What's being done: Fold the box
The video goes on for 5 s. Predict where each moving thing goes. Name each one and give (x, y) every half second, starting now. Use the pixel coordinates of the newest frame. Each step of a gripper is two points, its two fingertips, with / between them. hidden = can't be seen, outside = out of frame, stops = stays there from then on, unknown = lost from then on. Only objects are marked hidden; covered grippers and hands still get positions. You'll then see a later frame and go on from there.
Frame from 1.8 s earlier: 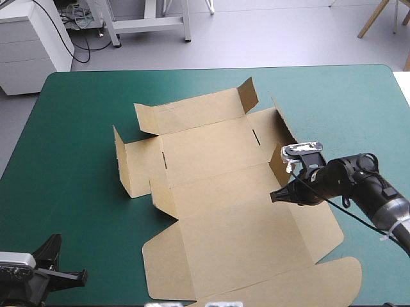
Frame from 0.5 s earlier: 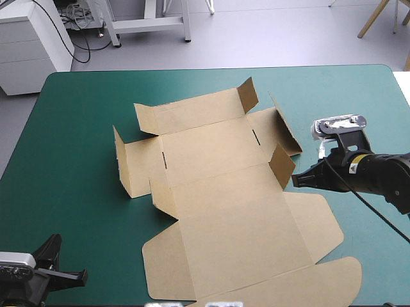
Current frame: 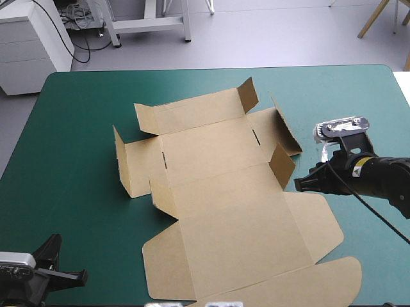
brown cardboard box: (233, 202) (233, 202) (233, 202) (233, 202) (234, 202) (230, 201) (213, 202) (224, 208) (217, 209) stops
right gripper: (307, 181)/(316, 168) (292, 182)/(294, 172) (273, 161)/(281, 154) (271, 169)/(285, 160) (271, 173)/(286, 166) (272, 168)/(276, 166) (242, 154)/(244, 152) (232, 146)/(232, 143) (224, 150)/(225, 145) (220, 146)/(223, 135) (225, 134)/(233, 121)

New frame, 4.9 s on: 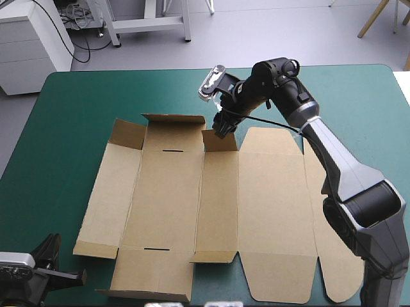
brown cardboard box: (217, 209) (217, 209) (217, 209) (217, 209) (217, 209) (217, 209) (217, 208) (216, 207) (209, 205) (202, 203) (207, 203)
left gripper: (51, 234)/(59, 235) (35, 230)/(62, 231) (18, 220)/(62, 220) (21, 188)/(66, 191) (56, 178)/(92, 181) (93, 194)/(102, 188) (105, 205)/(113, 202) (127, 198)/(130, 196) (127, 176)/(130, 174) (126, 153)/(129, 151) (145, 139)/(148, 137)
right gripper: (218, 134)/(224, 120) (241, 136)/(255, 123) (268, 148)/(290, 134) (305, 196)/(325, 175) (327, 232)/(332, 210) (335, 233)/(339, 228) (331, 238)/(334, 232) stops

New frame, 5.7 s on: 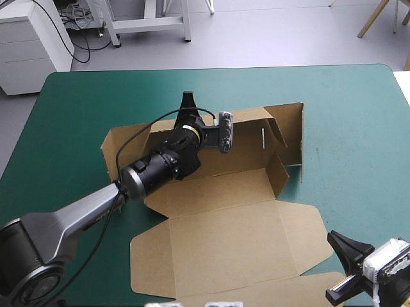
right gripper: (328, 237)/(332, 232) (326, 238)/(335, 231) (324, 238)/(337, 230) (315, 197)/(326, 187) (304, 148)/(312, 136) (293, 103)/(299, 90) (293, 127)/(296, 117) (292, 152)/(294, 145) (290, 175)/(290, 171) (271, 185)/(271, 180) (277, 159)/(279, 153)

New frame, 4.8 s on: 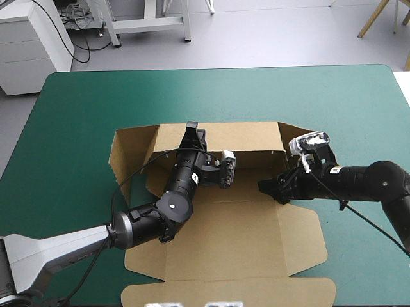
brown cardboard box: (222, 211) (222, 211) (222, 211) (221, 212) (219, 212) (205, 212) (191, 211) (186, 209) (185, 209) (189, 212) (205, 210)
left gripper: (193, 131)/(193, 125) (193, 131)/(193, 125) (193, 131)/(193, 125) (193, 131)/(193, 125) (193, 131)/(193, 125) (190, 130)/(190, 124) (188, 129)/(188, 123) (189, 130)/(189, 123) (190, 130)/(190, 124) (192, 131)/(192, 124) (201, 138)/(202, 127)
right gripper: (259, 187)/(259, 182) (296, 129)/(299, 123) (293, 112)/(297, 102) (295, 128)/(298, 119) (292, 157)/(293, 151) (273, 180)/(274, 175) (256, 191)/(257, 187) (245, 199)/(246, 194) (239, 200)/(246, 194) (241, 192)/(266, 180) (250, 175)/(286, 162)

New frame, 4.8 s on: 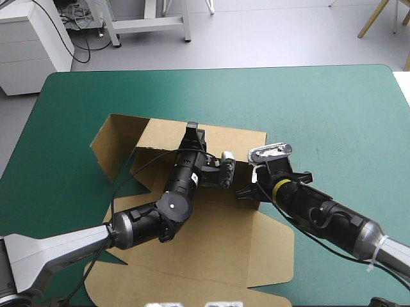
brown cardboard box: (191, 214) (224, 205) (231, 199) (226, 195) (224, 195) (224, 195) (222, 196) (224, 205) (226, 206) stops
left gripper: (193, 132)/(193, 125) (211, 146)/(213, 130) (217, 152)/(221, 137) (206, 152)/(207, 135) (145, 126)/(148, 118) (81, 116)/(85, 104) (78, 150)/(76, 128) (79, 150)/(76, 127) (78, 150)/(74, 124) stops
right gripper: (242, 187)/(277, 173) (260, 158)/(299, 148) (277, 147)/(295, 142) (277, 139)/(284, 138) (276, 139)/(283, 138) (275, 139)/(282, 138) (276, 141)/(283, 139) (282, 139)/(289, 138) (277, 140)/(283, 139) (271, 131)/(281, 128) (266, 117)/(283, 113)

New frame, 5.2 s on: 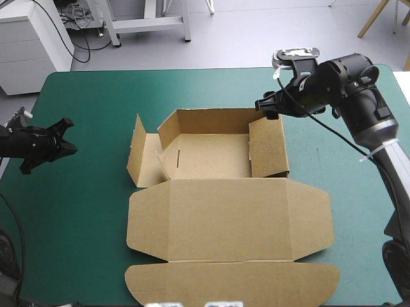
brown cardboard box: (228, 205) (228, 205) (228, 205) (228, 205) (227, 205) (223, 181) (213, 162) (207, 159) (226, 149) (232, 145) (224, 153)
left gripper: (77, 149)/(74, 123) (76, 150)/(73, 123) (76, 150)/(73, 123) (76, 150)/(73, 123) (76, 150)/(73, 123) (76, 151)/(75, 130) (74, 155)/(76, 140) (99, 148)/(101, 140) (149, 123)/(149, 117) (164, 107)/(163, 101) (162, 116)/(162, 109)
right gripper: (264, 113)/(283, 109) (261, 133)/(285, 129) (261, 146)/(287, 141) (264, 152)/(288, 148) (272, 149)/(280, 148) (272, 119)/(279, 117) (269, 94)/(275, 92) (264, 90)/(270, 88) (270, 80)/(276, 79) (272, 78)/(278, 77) (261, 84)/(267, 82)

